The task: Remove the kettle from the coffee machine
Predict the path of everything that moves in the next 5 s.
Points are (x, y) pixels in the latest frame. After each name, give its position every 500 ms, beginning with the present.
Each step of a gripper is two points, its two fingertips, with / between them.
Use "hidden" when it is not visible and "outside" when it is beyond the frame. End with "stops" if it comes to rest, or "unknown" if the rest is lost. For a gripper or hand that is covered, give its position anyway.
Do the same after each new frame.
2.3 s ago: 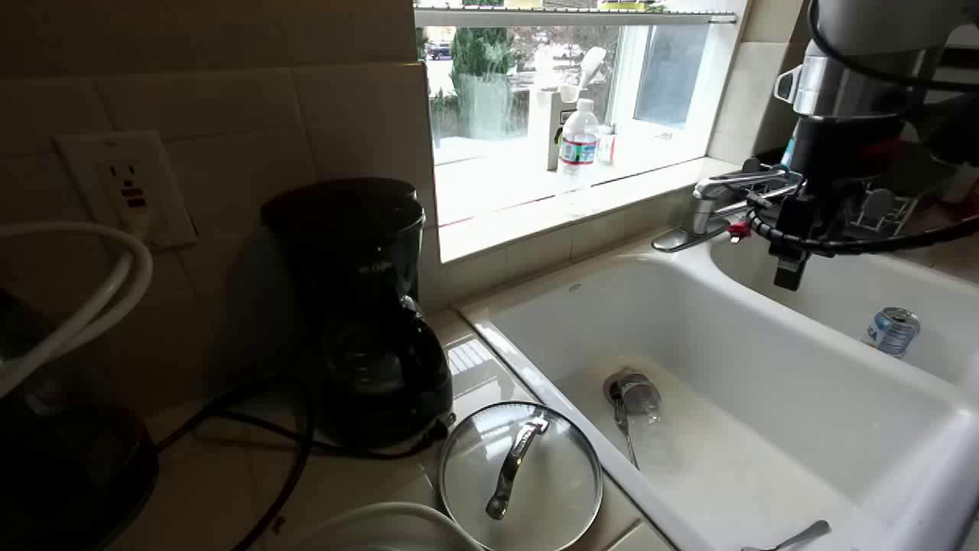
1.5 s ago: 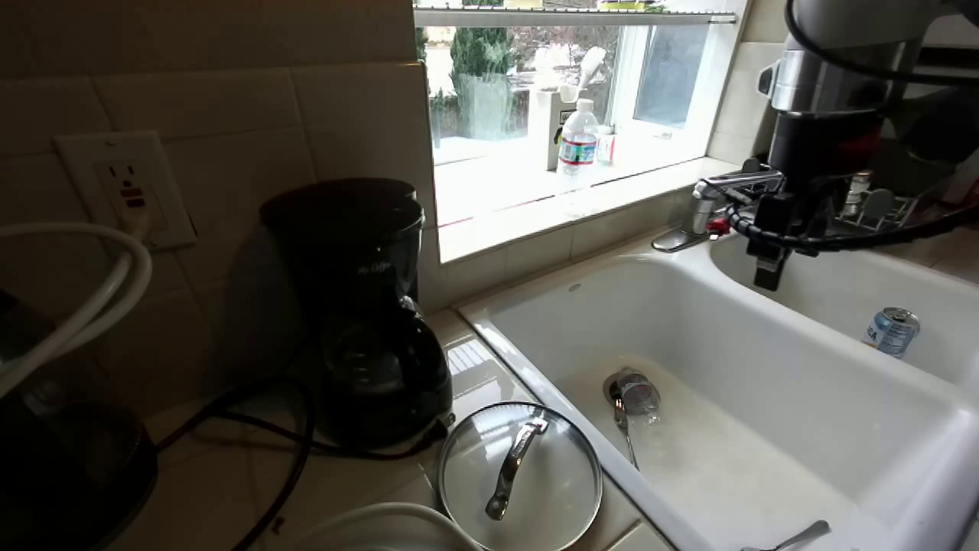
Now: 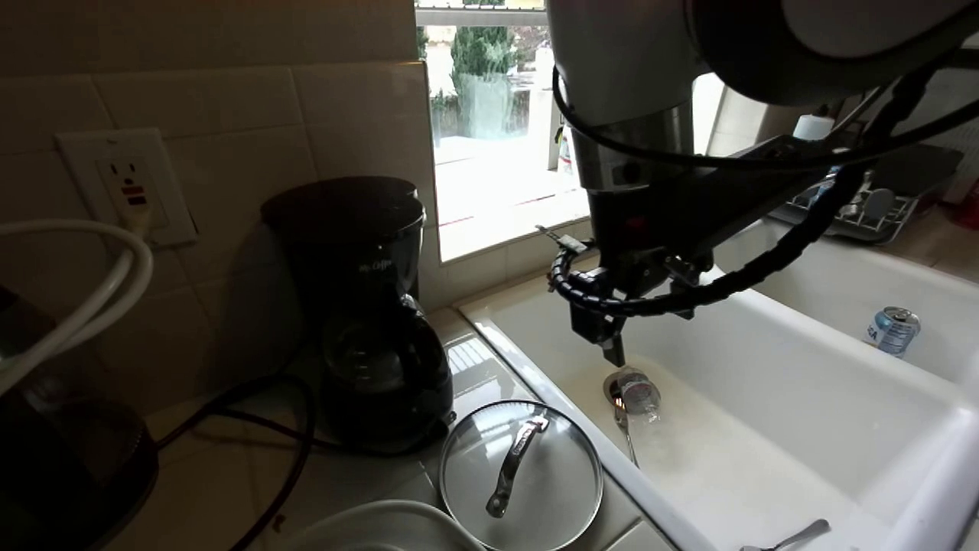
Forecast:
glass coffee carafe with black handle: (379, 352) (379, 352) (379, 352) (379, 352) (379, 352) (379, 352) (384, 354) (391, 362) (395, 373) (394, 392) (389, 408)
black robot gripper: (616, 364)/(685, 317) (516, 383)/(585, 335) (424, 386)/(445, 337) (414, 379)/(425, 331) (412, 373)/(419, 336) (410, 368)/(414, 342) (410, 373)/(415, 356) (412, 388)/(420, 373) (415, 406)/(425, 391) (415, 427)/(426, 412) (414, 445)/(424, 430)

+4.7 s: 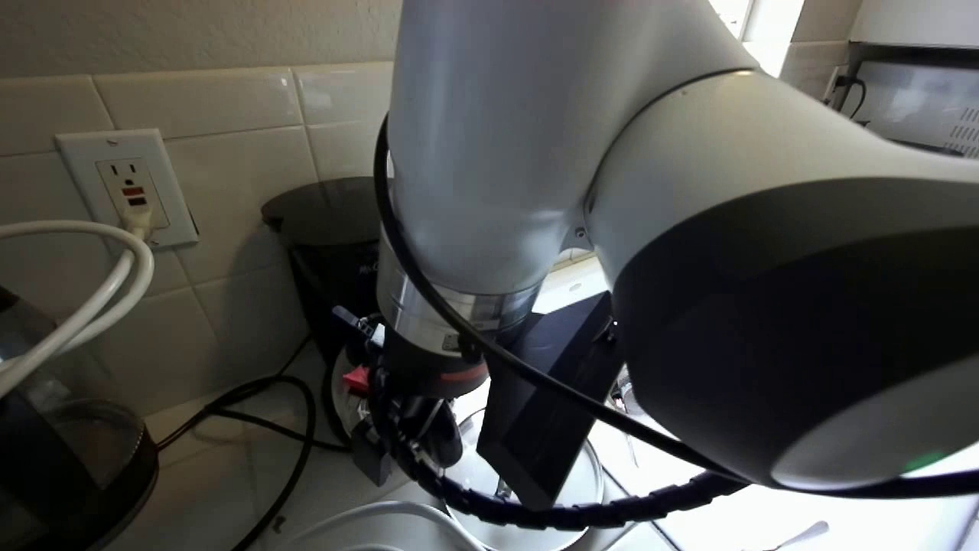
glass coffee carafe with black handle: (392, 403) (387, 413) (378, 420) (369, 428) (355, 453) (341, 480) (334, 489) (329, 497) (327, 503) (344, 497) (363, 485)
black robot gripper: (415, 438)/(425, 422) (413, 452)/(424, 437) (413, 455)/(422, 438) (413, 458)/(419, 439) (399, 474)/(405, 456) (385, 495)/(391, 476) (383, 501)/(390, 483) (383, 506)/(389, 488) (384, 509)/(390, 491) (397, 496)/(403, 477) (414, 472)/(417, 453)

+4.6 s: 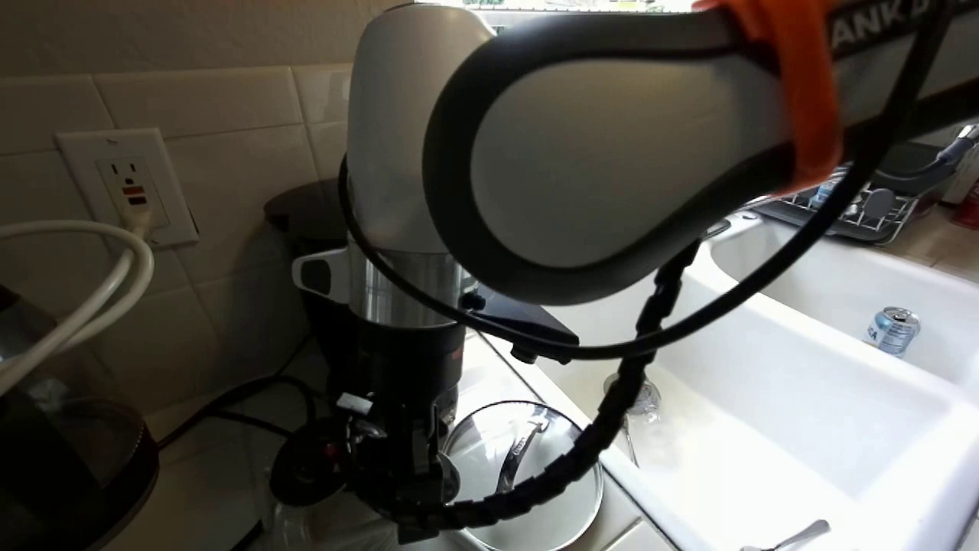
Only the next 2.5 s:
glass coffee carafe with black handle: (347, 496) (366, 483) (378, 474) stops
black coffee machine: (361, 312) (372, 306) stops
black robot gripper: (399, 493)/(405, 474) (417, 467)/(420, 448) (423, 446)/(431, 423) (411, 433)/(436, 400) (398, 420)/(442, 378) (392, 413)/(445, 366)

